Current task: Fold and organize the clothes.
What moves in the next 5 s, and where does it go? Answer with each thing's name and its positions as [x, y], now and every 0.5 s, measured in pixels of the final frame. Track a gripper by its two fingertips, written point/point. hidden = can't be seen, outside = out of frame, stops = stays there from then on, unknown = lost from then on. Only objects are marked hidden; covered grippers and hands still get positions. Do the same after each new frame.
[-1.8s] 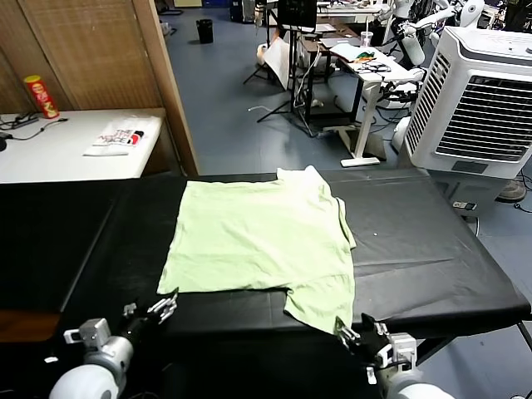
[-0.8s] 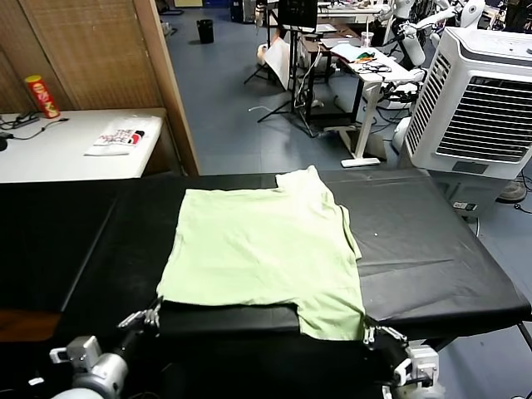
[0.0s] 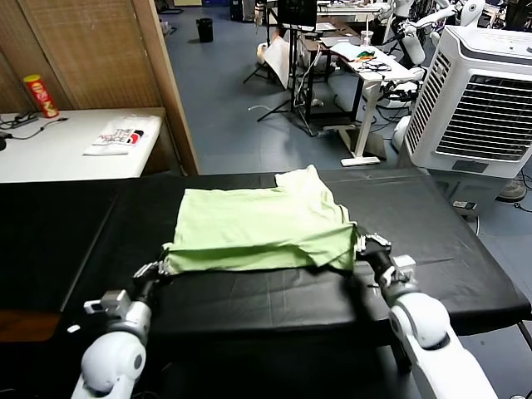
light green shirt: [264, 228] [264, 228] [263, 228] [265, 230] [264, 240] [262, 252] [261, 264] [260, 267] stops
robot's left gripper: [170, 248]/[172, 248] [167, 245]/[182, 243] [160, 263]/[189, 259] [176, 267]/[179, 267] [165, 281]/[168, 281] [152, 312]/[161, 313] [139, 264]/[173, 264] [167, 221]/[194, 219] [172, 222]/[197, 220] [185, 222]/[187, 222] [177, 213]/[180, 213]
robot's right gripper: [348, 220]/[346, 220] [362, 237]/[336, 243] [354, 256]/[338, 260] [353, 266]/[350, 267] [359, 301]/[357, 302] [377, 298]/[352, 306] [383, 208]/[352, 214] [347, 195]/[322, 199] [333, 196]/[310, 200] [321, 194]/[319, 194] [330, 192]/[328, 193]

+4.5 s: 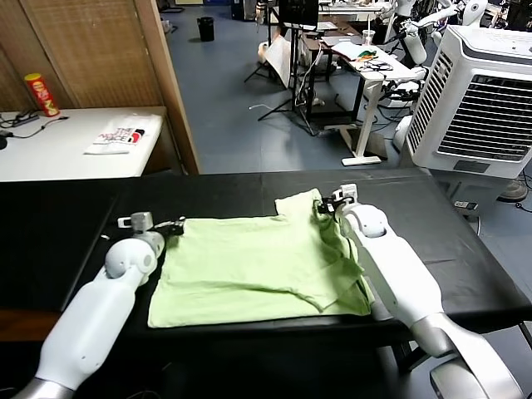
light green shirt: [260, 267] [259, 269] [259, 272] [258, 280] [258, 283] [258, 283] [258, 283] [258, 282] stops
robot's left gripper: [185, 222]/[187, 222] [177, 213]/[180, 213] [165, 231]/[167, 231] [159, 262]/[162, 262] [155, 283]/[164, 283] [147, 275]/[178, 271] [159, 269]/[186, 264] [170, 262]/[173, 262] [165, 254]/[178, 252] [146, 270]/[176, 263] [157, 287]/[178, 281]
robot's right gripper: [321, 194]/[319, 194] [330, 192]/[328, 193] [349, 226]/[347, 226] [350, 259]/[347, 259] [357, 262]/[342, 268] [363, 228]/[333, 236] [348, 228]/[325, 233] [342, 233]/[339, 234] [353, 236]/[331, 239] [352, 240]/[322, 246] [348, 241]/[318, 248]

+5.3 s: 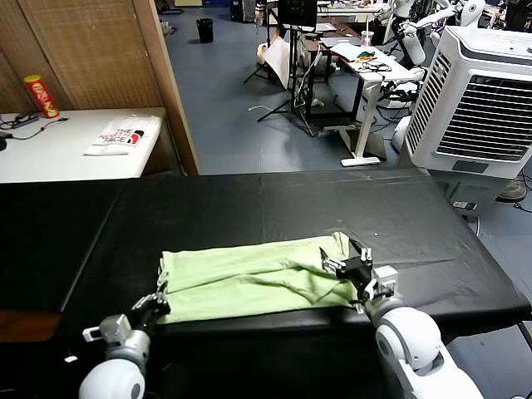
light green shirt: [256, 278] [199, 273] [220, 273] [236, 272] [242, 273] [244, 274] [246, 273] [248, 272] [242, 271] [195, 266] [124, 257]
robot's left gripper: [167, 283]/[171, 282] [111, 263]/[114, 264] [171, 259]/[174, 259] [252, 258]/[255, 258] [265, 257]/[270, 257] [229, 249]/[256, 243] [175, 265]/[202, 256] [188, 275]/[209, 262] [203, 264]/[205, 263] [158, 258]/[161, 257] [71, 229]/[74, 230]
robot's right gripper: [349, 241]/[319, 248] [352, 243]/[321, 249] [360, 250]/[329, 256] [375, 259]/[342, 264] [362, 260]/[330, 266] [317, 249]/[287, 259] [308, 249]/[280, 261] [311, 238]/[280, 248] [311, 238]/[280, 248] [319, 237]/[288, 246] [317, 238]/[285, 247]

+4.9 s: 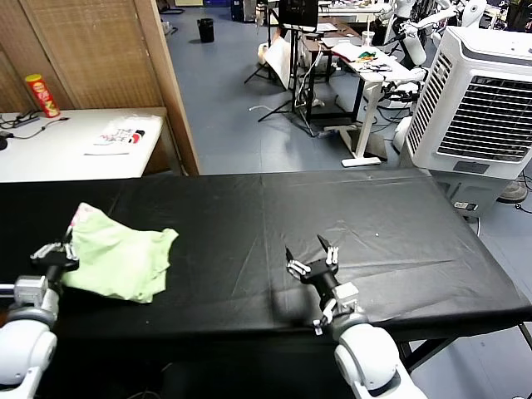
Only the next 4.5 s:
light green shirt: [117, 257] [151, 260] [184, 263] [198, 264] [199, 264] [203, 262] [258, 253] [293, 248] stops
robot's left gripper: [78, 236]/[82, 236] [128, 223]/[131, 223] [218, 233]/[222, 233] [237, 233]/[268, 228] [178, 226]/[212, 222] [144, 232]/[179, 227] [142, 237]/[177, 231] [152, 240]/[186, 236] [152, 253]/[186, 253] [142, 301]/[178, 300]
robot's right gripper: [317, 237]/[285, 247] [325, 242]/[292, 251] [332, 251]/[300, 259] [317, 257]/[286, 265] [259, 269]/[231, 274] [234, 267]/[229, 268] [300, 254]/[298, 255] [350, 243]/[332, 251] [372, 243]/[340, 253] [397, 298]/[359, 304]

